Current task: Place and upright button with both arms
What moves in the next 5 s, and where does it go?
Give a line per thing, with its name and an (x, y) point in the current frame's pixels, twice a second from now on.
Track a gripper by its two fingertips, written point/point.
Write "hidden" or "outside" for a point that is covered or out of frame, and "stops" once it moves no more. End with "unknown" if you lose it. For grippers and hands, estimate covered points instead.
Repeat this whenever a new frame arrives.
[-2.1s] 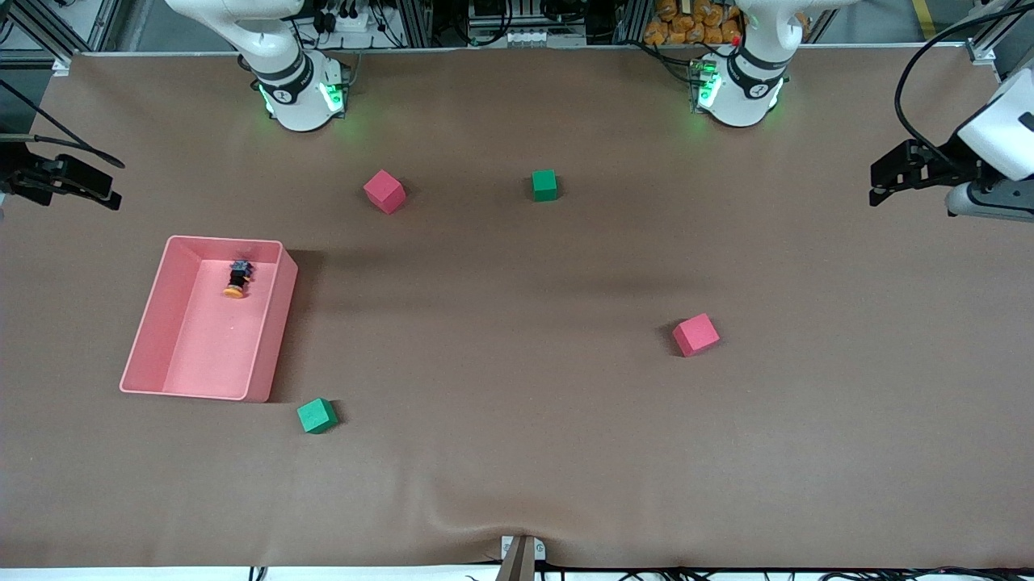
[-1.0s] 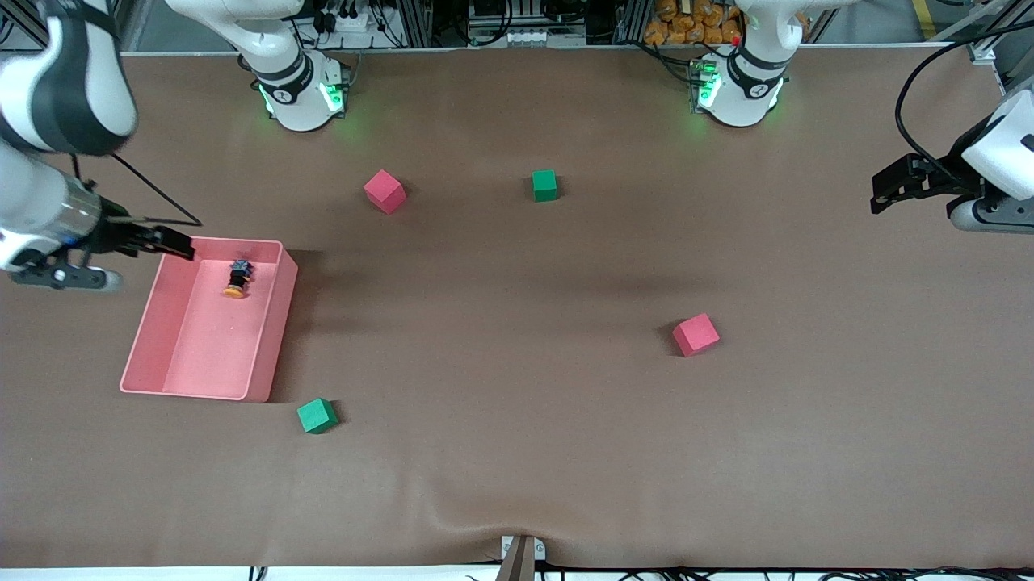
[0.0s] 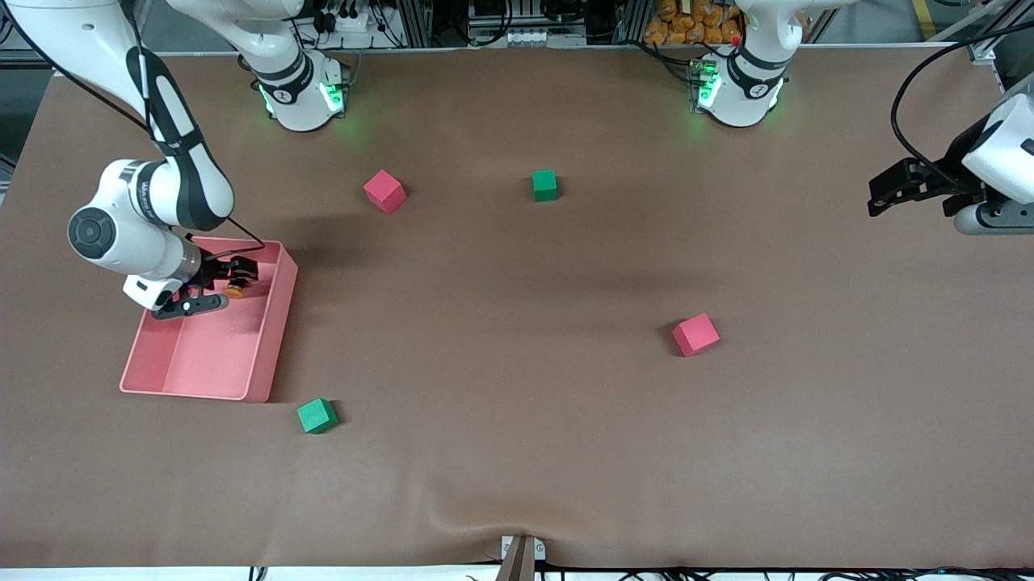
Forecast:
black push button with orange cap: (238, 279) (238, 279) (238, 279) (238, 279) (238, 279) (238, 280) (232, 297) (225, 314) (243, 325) (375, 303) (497, 288)
robot's right gripper: (212, 285)/(253, 276) (210, 291)/(249, 281) (214, 293)/(253, 283) (213, 291)/(253, 287) (219, 283)/(258, 280) (230, 277)/(255, 275) (225, 285)/(243, 283) (188, 308)/(209, 303) (228, 335)/(250, 324) (363, 311)/(382, 300) (500, 291)/(519, 284)

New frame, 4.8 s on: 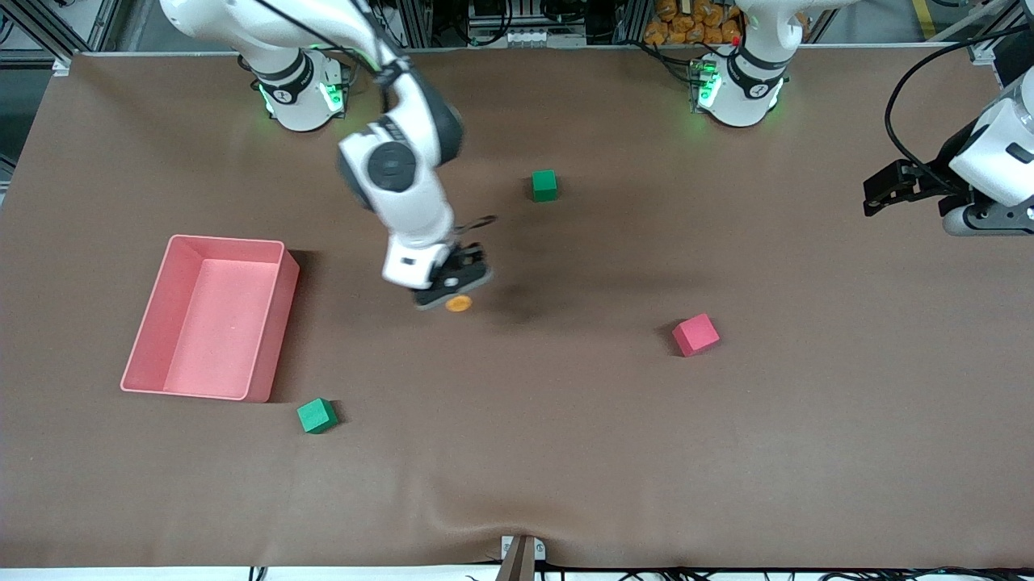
black push button with orange cap: (460, 286) (542, 291) (572, 299) hidden (572, 299) (572, 299) (572, 299) hidden hidden hidden hidden
robot's left gripper: (869, 211)/(939, 209) (872, 213)/(942, 211) (872, 213)/(942, 211) (869, 213)/(939, 212) (845, 226)/(913, 227) (748, 270)/(808, 278) (613, 296)/(663, 302) (562, 300)/(606, 305) (550, 295)/(591, 299) (555, 294)/(587, 298) (562, 292)/(583, 294)
robot's right gripper: (447, 295)/(467, 286) (543, 292)/(562, 287) (563, 299)/(582, 295) (546, 309)/(590, 300) (443, 340)/(493, 334) (262, 338)/(316, 327) (114, 293)/(171, 279) (56, 250)/(113, 246) (3, 218)/(67, 222) (15, 219)/(81, 222) (16, 219)/(82, 222)

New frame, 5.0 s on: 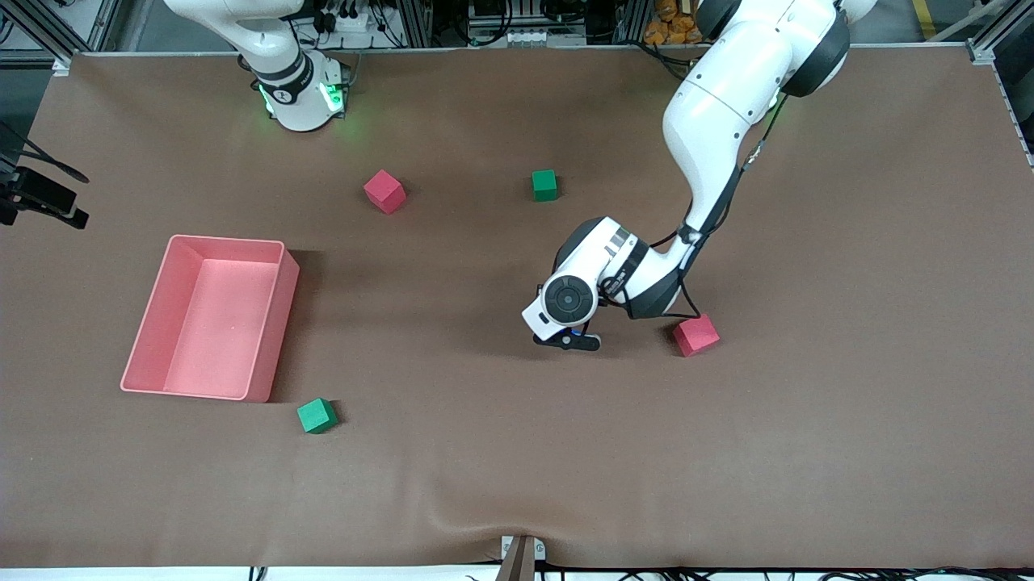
black push button with orange cap: hidden hidden hidden (530, 344) (506, 326) (502, 313) (499, 304) stops
robot's left gripper: (561, 292)/(583, 294) (558, 294)/(577, 295) (530, 320)/(550, 318) (517, 341)/(537, 336) (493, 327)/(512, 320) (496, 319)/(514, 312) (493, 312)/(511, 305) (485, 306)/(514, 295) (444, 265)/(481, 246) (459, 244)/(504, 217) (633, 283)/(689, 255)

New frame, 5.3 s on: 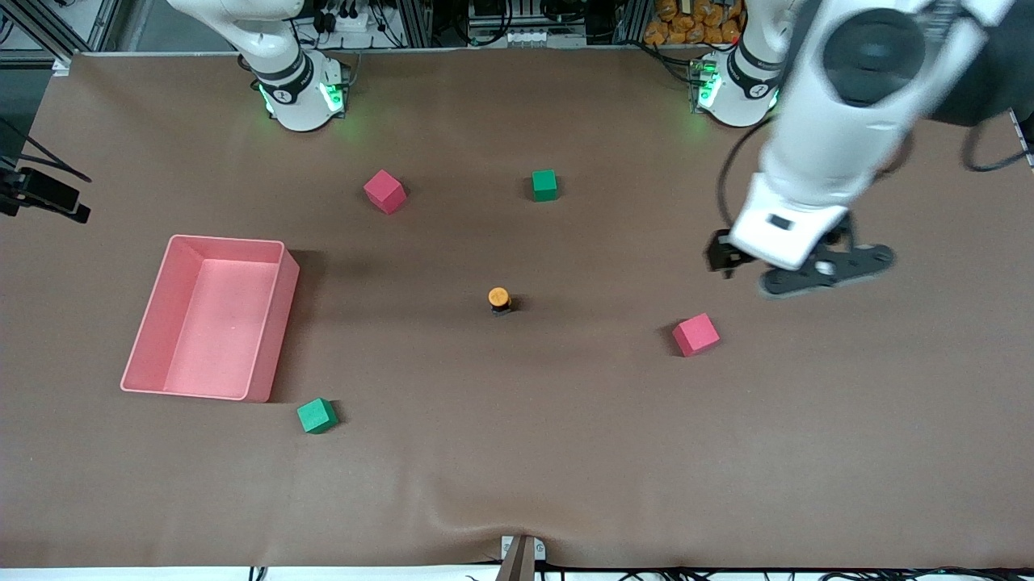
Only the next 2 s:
robot's left gripper: (727, 274)/(795, 258) (851, 260)/(921, 253) (845, 227)/(913, 224) (837, 180)/(906, 182) (863, 167)/(935, 167)

